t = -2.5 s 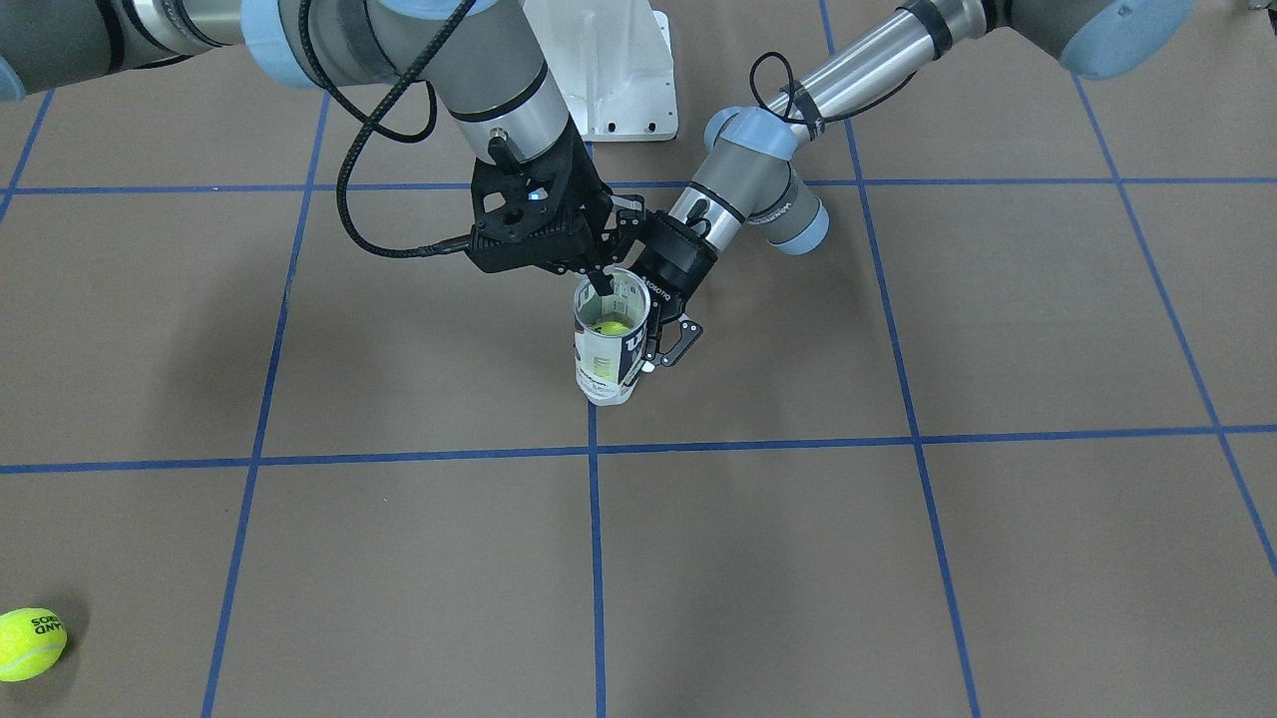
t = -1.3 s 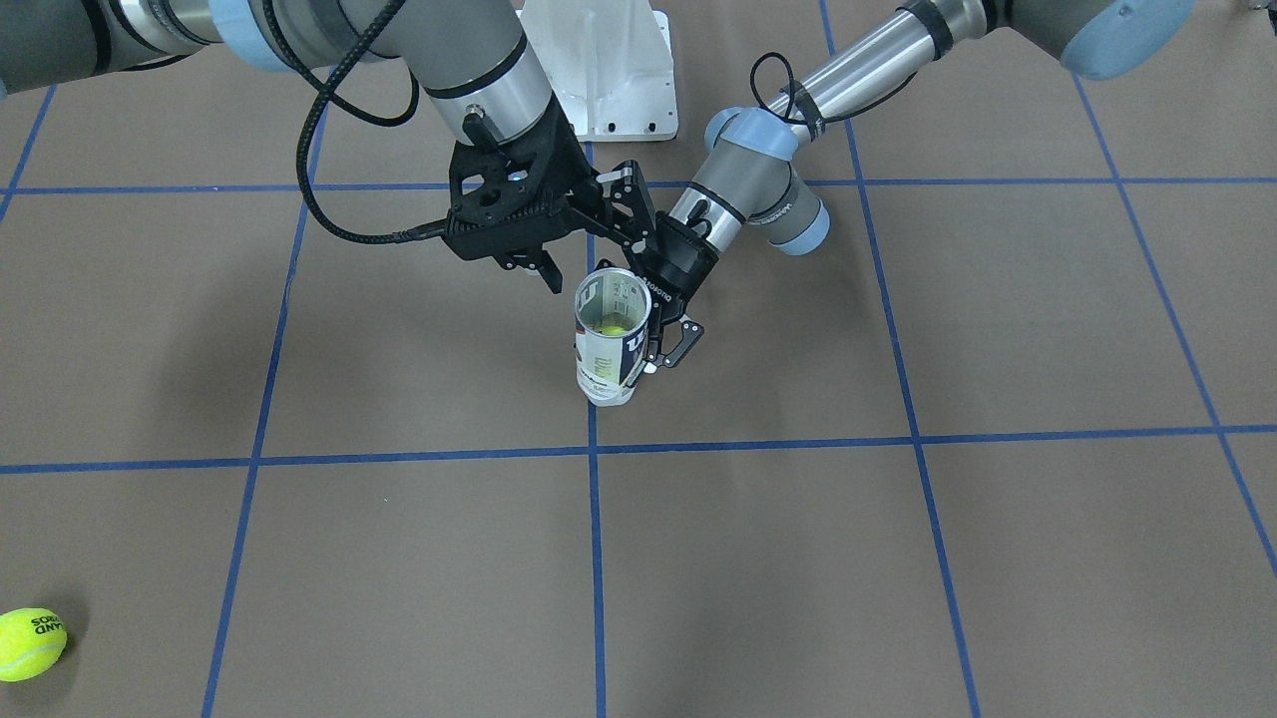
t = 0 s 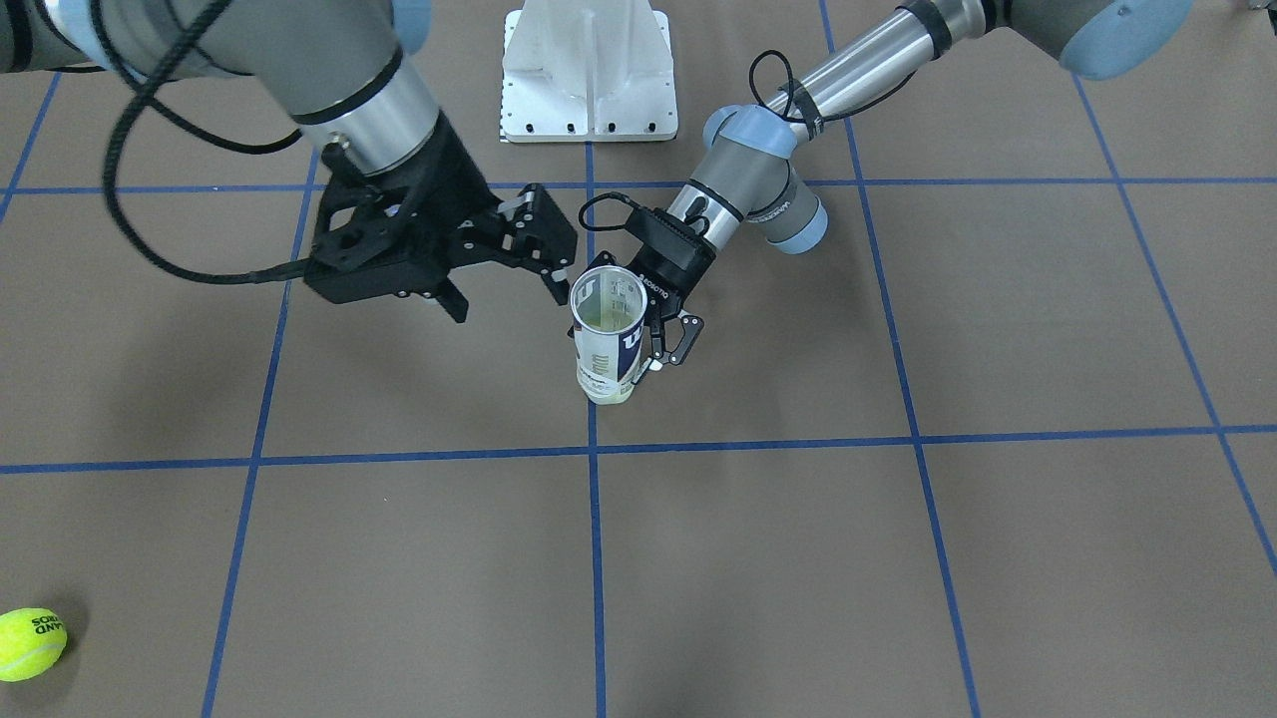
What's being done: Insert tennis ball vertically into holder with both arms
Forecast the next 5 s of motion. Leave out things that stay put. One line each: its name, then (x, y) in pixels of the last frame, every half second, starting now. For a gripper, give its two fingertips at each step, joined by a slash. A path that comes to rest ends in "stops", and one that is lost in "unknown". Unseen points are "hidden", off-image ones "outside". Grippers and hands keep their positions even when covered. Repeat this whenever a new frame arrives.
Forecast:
yellow tennis ball: (28, 644) (28, 644) (28, 644) (28, 644) (28, 644) (25, 646) (21, 647) (71, 643) (168, 634) (265, 625) (381, 539)
robot's right gripper: (566, 305)/(473, 321) (263, 453)/(161, 467) (112, 590)/(3, 604) (61, 632)/outside (55, 629)/outside (67, 621)/outside (65, 628)/outside (52, 660)/outside (106, 714)/outside (307, 633)/(235, 636) (482, 484)/(413, 486)

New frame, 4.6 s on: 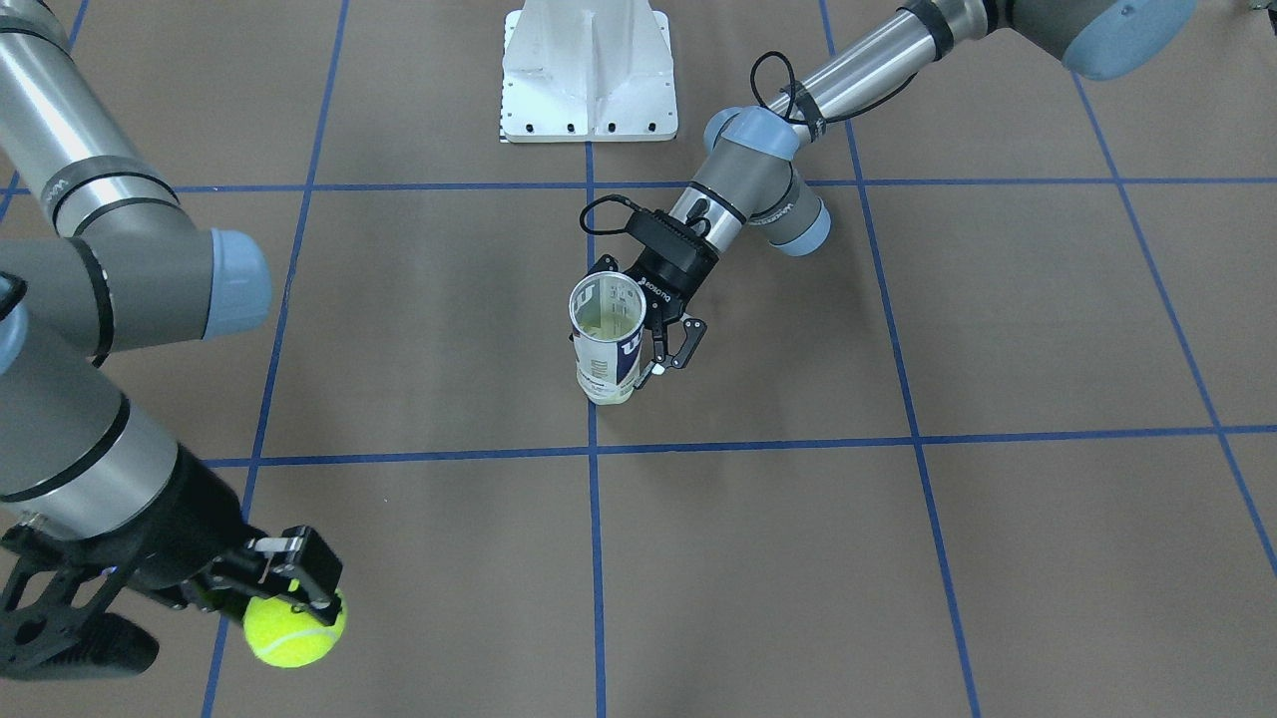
yellow tennis ball: (293, 622) (417, 505) (538, 390) (568, 356) (603, 288) (609, 273) (607, 277) (608, 296) (609, 316) (611, 335) (611, 335)
robot's left gripper: (631, 384)/(573, 340) (632, 382)/(575, 338) (634, 382)/(577, 338) (632, 380)/(575, 336) (631, 378)/(575, 335) (630, 377)/(574, 334) (630, 377)/(574, 333) (631, 377)/(575, 334) (635, 375)/(579, 332) (663, 360)/(607, 316) (714, 316)/(663, 268)
robot's right gripper: (363, 594)/(293, 595) (514, 451)/(444, 454) (571, 395)/(502, 400) (620, 332)/(554, 340) (644, 278)/(581, 284) (646, 274)/(585, 279) (640, 279)/(579, 282) (651, 271)/(564, 277) (653, 266)/(565, 273) (648, 270)/(560, 277) (621, 276)/(532, 282)

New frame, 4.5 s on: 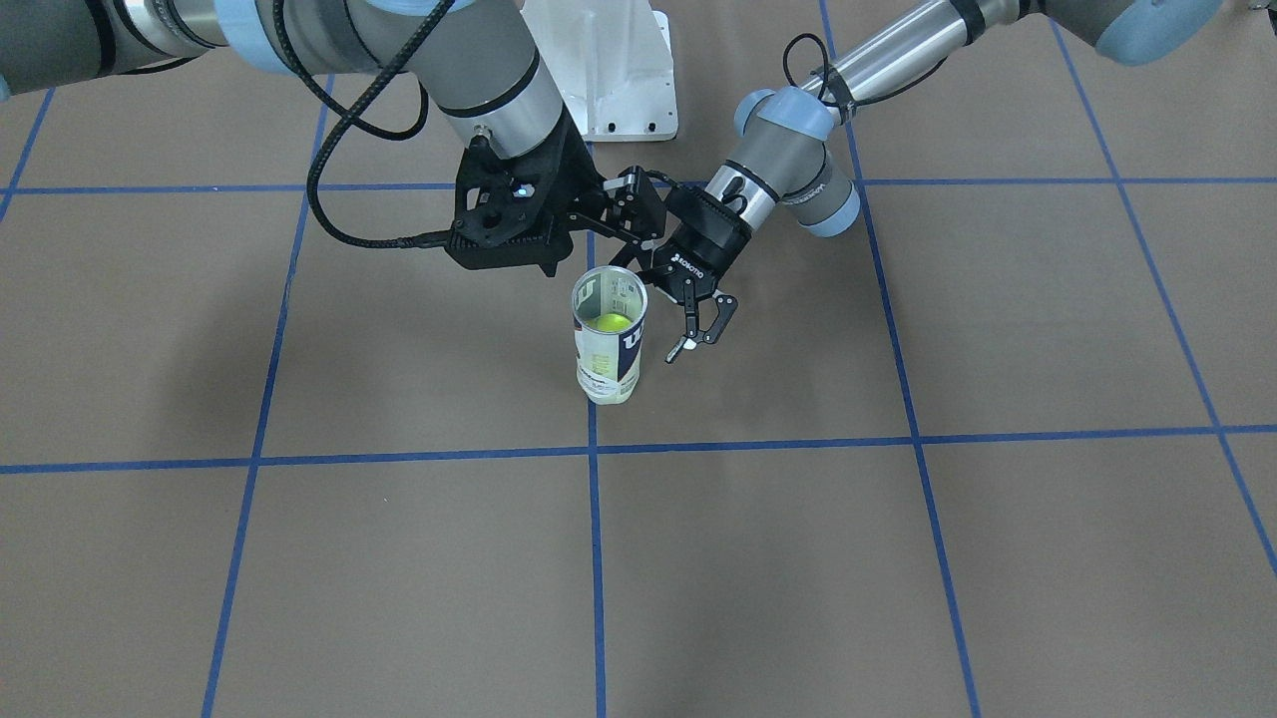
robot's left gripper: (664, 360)/(607, 316) (715, 315)/(663, 267) (783, 333)/(729, 285) (922, 402)/(851, 360) (1096, 464)/(1010, 434) (1214, 449)/(1123, 434) outside/(1191, 414) outside outside outside outside
robot's right gripper: (648, 270)/(560, 277) (621, 276)/(531, 282) (461, 242)/(374, 250) (304, 238)/(222, 254) (85, 341)/outside outside outside outside outside outside outside

